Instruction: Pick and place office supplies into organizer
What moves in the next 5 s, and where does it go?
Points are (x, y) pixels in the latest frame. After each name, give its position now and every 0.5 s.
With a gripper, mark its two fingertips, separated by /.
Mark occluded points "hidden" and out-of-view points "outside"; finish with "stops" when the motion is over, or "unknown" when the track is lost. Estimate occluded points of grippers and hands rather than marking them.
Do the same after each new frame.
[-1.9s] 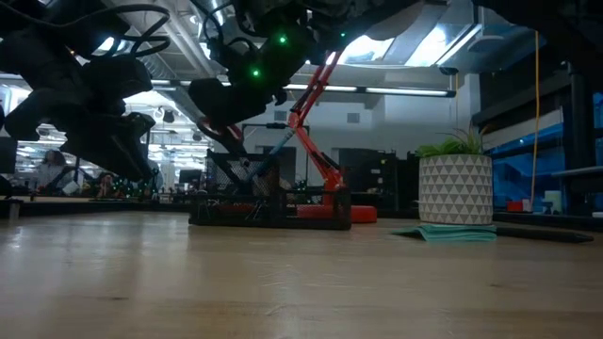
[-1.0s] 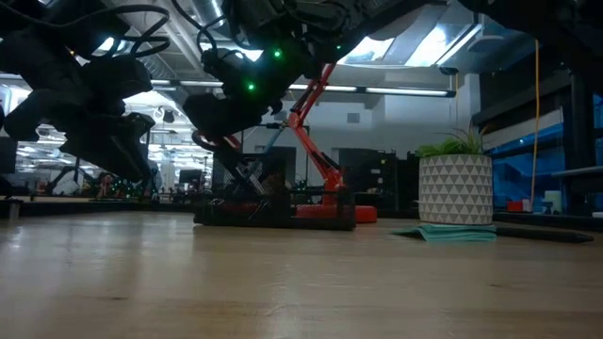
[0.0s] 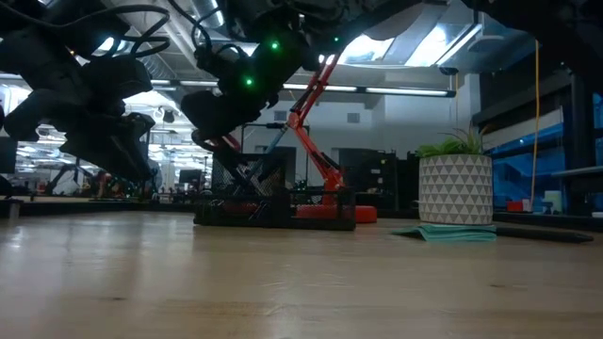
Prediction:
robot's right gripper: (200, 142)/(215, 135) (205, 141)/(219, 133) (232, 108)/(247, 104) (354, 89)/(371, 97) (430, 90)/(450, 93) (441, 120)/(457, 123) (448, 206)/(464, 206) (439, 231)/(455, 231) (437, 231)/(450, 230) (443, 243)/(455, 240) (449, 248)/(456, 246)

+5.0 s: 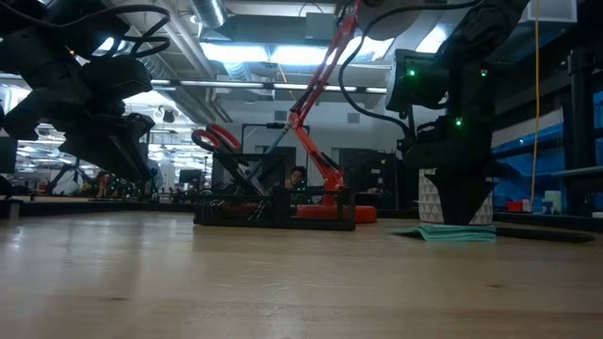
black pen: (517, 234) (509, 229) (500, 224) (472, 206) (365, 137) (288, 82) (260, 81) (257, 120) (257, 146) (258, 172) (258, 177)
robot's right gripper: (449, 248)/(456, 246) (452, 248)/(456, 247) (450, 246)/(454, 245) (416, 222)/(420, 222) (325, 138)/(328, 141) (254, 28)/(256, 33) (244, 45)/(247, 47) (237, 91)/(240, 93) (232, 130)/(235, 131) (239, 148)/(242, 149) (237, 148)/(244, 149)

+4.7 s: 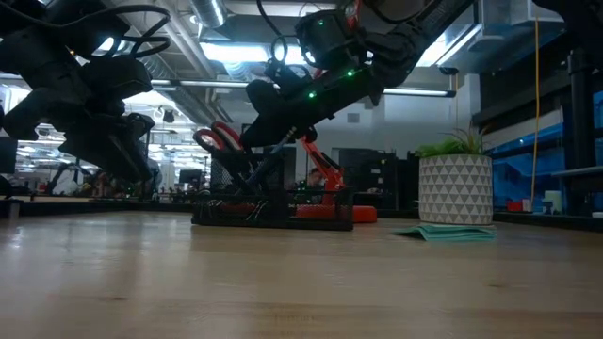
robot's right gripper: (238, 148)/(243, 149) (236, 147)/(245, 149) (243, 108)/(253, 114) (288, 133)/(296, 141) (389, 186)/(403, 189) (416, 194)/(427, 194) (421, 196)/(422, 196) (423, 196)/(423, 196) (422, 208)/(422, 208) (432, 246)/(432, 246) (429, 249)/(429, 249)

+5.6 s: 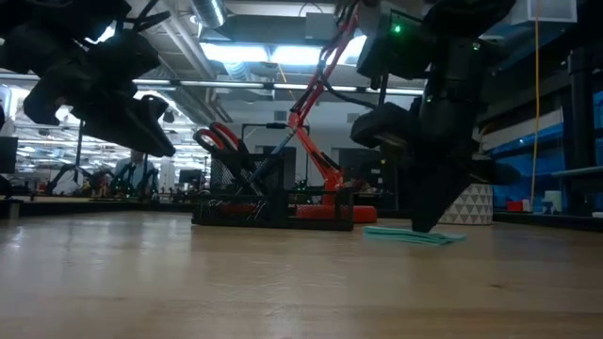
teal sticky note pad: (414, 235) (372, 238) (361, 239) (358, 239) (356, 239) (356, 239) (352, 238) (346, 236) (346, 233) stops
robot's left gripper: (172, 154)/(164, 155) (173, 124)/(156, 127) (219, 148)/(196, 169) (272, 179)/(246, 210) (308, 204)/(286, 236) (304, 221)/(281, 249) (302, 228)/(278, 254) (307, 237)/(285, 263) (311, 235)/(291, 260) (316, 231)/(297, 256) (315, 219)/(301, 240)
robot's right gripper: (416, 248)/(416, 248) (383, 266)/(384, 267) (374, 267)/(374, 267) (370, 266)/(370, 266) (367, 265)/(367, 265) (367, 266)/(368, 266) (366, 265)/(366, 265) (351, 257)/(351, 257) (349, 256)/(350, 256) (343, 252)/(343, 253) (350, 256)/(350, 256)

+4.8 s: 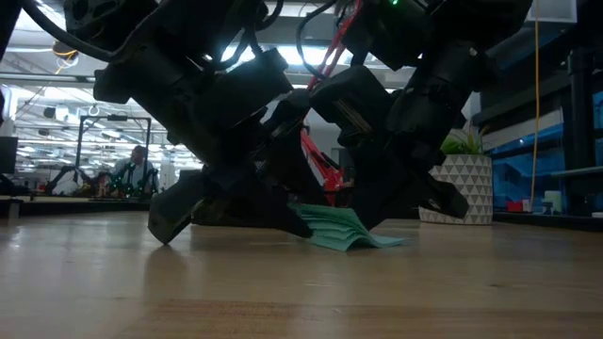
robot's left gripper: (315, 230)/(298, 253) (314, 217)/(300, 237) (316, 212)/(305, 229) (318, 208)/(307, 226) (323, 205)/(313, 221) (317, 202)/(308, 218) (316, 205)/(307, 220) (314, 208)/(304, 224) (316, 213)/(306, 228) (331, 201)/(323, 216) (333, 202)/(323, 216)

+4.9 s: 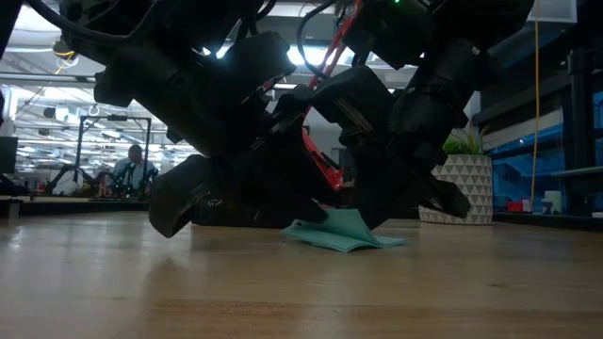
teal sticky note pad: (342, 230) (342, 229) (342, 231) (340, 232) (340, 231) (337, 222) (334, 190) (331, 158) (329, 141) (326, 148) (324, 155)
robot's left gripper: (333, 202)/(323, 216) (330, 205)/(325, 213) (318, 221)/(318, 222) (317, 221)/(317, 222) (318, 220)/(318, 220) (319, 215)/(319, 215) (330, 163)/(330, 163) (328, 135)/(328, 135) (328, 115)/(328, 115) (317, 124)/(317, 124) (325, 138)/(325, 138)
robot's right gripper: (348, 255)/(349, 255) (348, 255)/(349, 255) (348, 255)/(348, 255) (340, 250)/(343, 252) (329, 216)/(345, 231) (376, 153)/(386, 166) (435, 162)/(440, 162) (448, 184)/(447, 185) (445, 157)/(443, 166) (445, 159)/(442, 166) (443, 169)/(440, 172)

